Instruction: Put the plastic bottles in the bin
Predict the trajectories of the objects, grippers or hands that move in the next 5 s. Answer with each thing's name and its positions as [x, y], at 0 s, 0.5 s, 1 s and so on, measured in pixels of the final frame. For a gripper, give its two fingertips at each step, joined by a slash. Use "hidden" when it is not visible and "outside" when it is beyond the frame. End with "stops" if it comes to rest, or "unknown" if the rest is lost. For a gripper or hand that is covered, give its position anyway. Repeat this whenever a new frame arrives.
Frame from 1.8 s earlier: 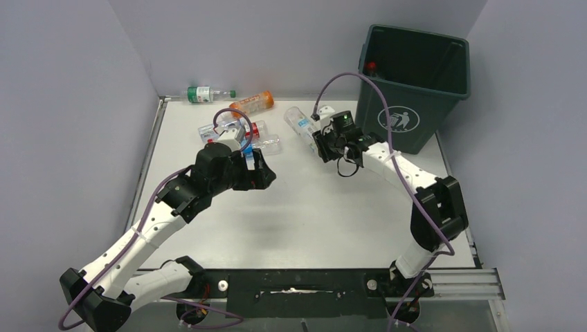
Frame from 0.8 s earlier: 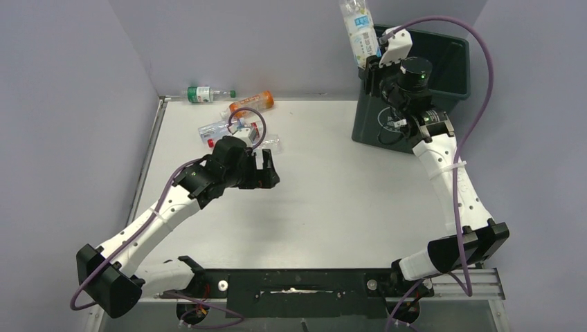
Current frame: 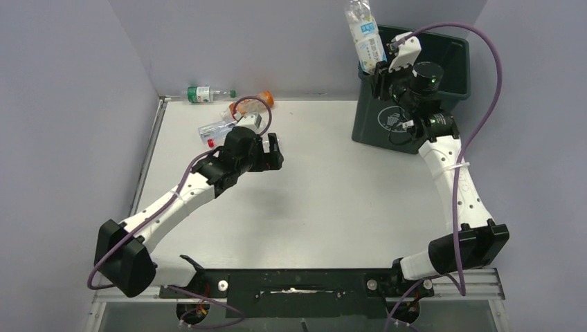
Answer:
clear bottle with white and blue label: [365, 37] hidden hidden hidden [429, 84] stops
robot's left gripper: [257, 159]/[281, 158] [253, 159]/[276, 158] [227, 155]/[250, 152] [221, 157]/[243, 153] [215, 180]/[237, 172] [216, 186]/[237, 176] [218, 187]/[238, 177] [218, 193]/[238, 183] [220, 197]/[239, 187] stops
robot's right gripper: [372, 76]/[381, 73] [400, 66]/[420, 64] [360, 74]/[386, 68] [294, 107]/[313, 96] [279, 134]/[294, 126] [273, 130]/[286, 124] [272, 128]/[281, 121] [269, 140]/[277, 133] [269, 170]/[278, 162] [271, 179]/[281, 167] [266, 163]/[278, 148]

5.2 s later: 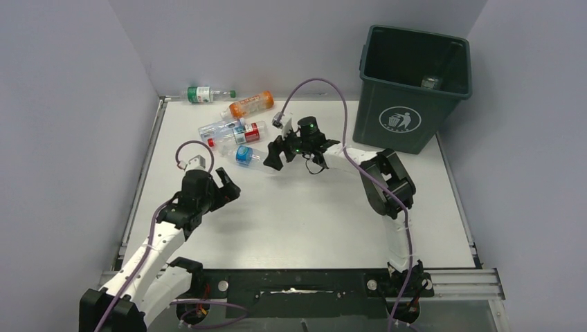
water bottle with bright blue label: [252, 158] [249, 161] [249, 161] [249, 172] [257, 164] [268, 129] [335, 66] [397, 29] [397, 62] [395, 75] [400, 74]
robot's left gripper: [218, 199]/[238, 189] [207, 197]/[226, 183] [216, 200]/[235, 187] [216, 198]/[235, 185] [214, 191]/[233, 179] [209, 183]/[231, 172] [212, 179]/[234, 169] [218, 179]/[239, 169] [219, 177]/[240, 167] [219, 170]/[242, 161] [210, 147]/[234, 138]
robot's right gripper: [264, 163]/[276, 148] [257, 177]/[267, 162] [257, 176]/[265, 163] [261, 185]/[268, 173] [270, 188]/[278, 176] [280, 157]/[292, 144] [332, 99]/[350, 90] [391, 56]/[412, 54] [393, 57]/[414, 56] [390, 53]/[416, 52] [342, 93]/[369, 83]

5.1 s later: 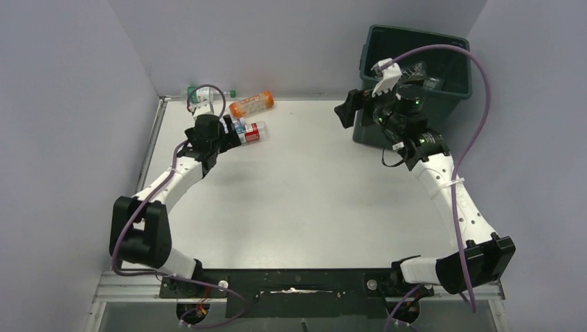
bottle with red label and red cap: [238, 136] [238, 137] [244, 137] [252, 138] [262, 142] [265, 147] [275, 154] [284, 164] [292, 171] [297, 173] [299, 173]
robot's left gripper: [210, 145]/[234, 137] [219, 120]/[242, 118] [227, 129]/[249, 129] [238, 138]/[259, 139] [250, 149]/[265, 151] [259, 159]/[270, 159] [267, 168]/[277, 169] [278, 185]/[286, 188] [279, 185]/[288, 189] [287, 189]/[296, 194] [284, 188]/[300, 196]
robot's right gripper: [335, 109]/[360, 100] [315, 145]/[338, 134] [308, 172]/[329, 160] [306, 172]/[327, 161] [305, 173]/[326, 162] [303, 178]/[324, 166] [302, 171]/[324, 161] [297, 155]/[314, 152] [293, 159]/[309, 158] [293, 160]/[305, 159] [296, 162]/[305, 160]

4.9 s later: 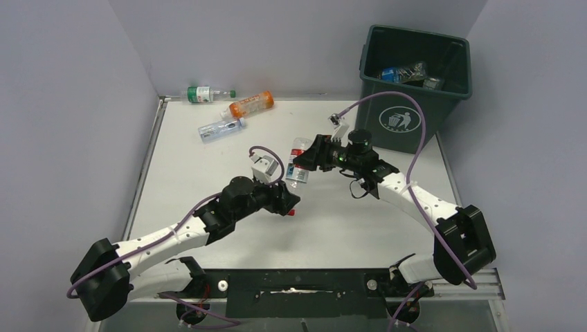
bottle with red label and red cap: [298, 174] [302, 164] [345, 98] [406, 49] [424, 44] [408, 74] stops
robot's left gripper: [286, 190]/[299, 197] [279, 177]/[299, 185] [269, 176]/[291, 183] [266, 177]/[288, 184] [261, 173]/[284, 179] [243, 153]/[267, 153] [222, 135]/[248, 134] [204, 115]/[229, 114] [200, 117]/[222, 115] [207, 119]/[227, 118] [215, 127]/[235, 126]
robot's right gripper: [295, 161]/[304, 160] [300, 151]/[311, 148] [342, 87]/[357, 83] [406, 37]/[425, 37] [431, 27]/[450, 30] [417, 38]/[447, 42] [407, 60]/[439, 61] [362, 109]/[387, 107] [357, 125]/[381, 121] [353, 129]/[377, 124] [350, 138]/[373, 133]

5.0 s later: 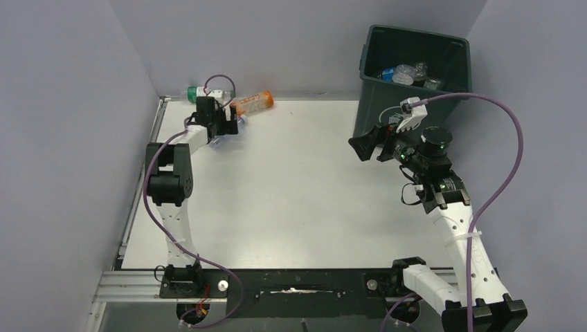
small clear bluish bottle: [227, 131] [236, 135] hidden [249, 134] [280, 144] [311, 155] [317, 158] [317, 156] [358, 109] [415, 66] [420, 61]
robot's left gripper: [216, 129]/[237, 129] [230, 152]/[247, 152] [234, 152]/[244, 152] [250, 155]/[261, 156] [276, 163]/[285, 166] [303, 178]/[309, 185] [308, 179]/[313, 186] [305, 174]/[313, 185] [290, 167]/[304, 178] [287, 169]/[302, 178] [288, 164]/[304, 173]
robot's right gripper: [350, 139]/[372, 134] [349, 147]/[371, 142] [347, 151]/[368, 146] [335, 156]/[355, 150] [326, 151]/[343, 147] [319, 144]/[334, 142] [315, 143]/[328, 141] [317, 139]/[326, 137] [362, 89]/[374, 88] [428, 44]/[440, 48] [435, 38]/[449, 46]

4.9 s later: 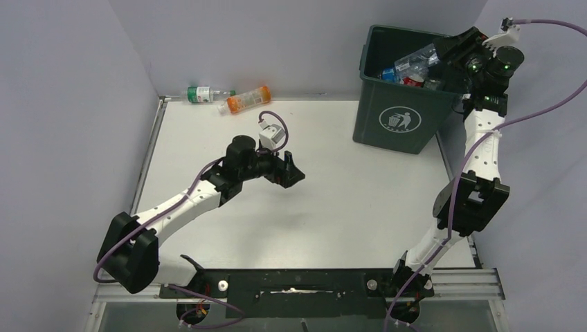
small clear bluish bottle: [421, 60] [417, 72] stops
orange bottle: [247, 100] [247, 100] [247, 100] [247, 100] [247, 100] [247, 100] [249, 104] [252, 110] [251, 110] [258, 113] [272, 143]
robot's left gripper: [288, 165]/[304, 175] [288, 160]/[305, 168] [266, 126]/[286, 129] [242, 102]/[263, 104] [240, 89]/[260, 87] [237, 85]/[253, 81] [247, 97]/[262, 94] [260, 138]/[274, 136] [246, 90]/[261, 87] [248, 98]/[261, 94] [260, 127]/[274, 125]
robot's right gripper: [435, 39]/[448, 47] [427, 40]/[445, 49] [408, 58]/[429, 64] [386, 93]/[406, 95] [366, 121]/[385, 120] [346, 135]/[365, 134] [343, 141]/[362, 139] [339, 144]/[358, 141] [327, 151]/[346, 146] [326, 163]/[346, 159] [325, 168]/[345, 163]

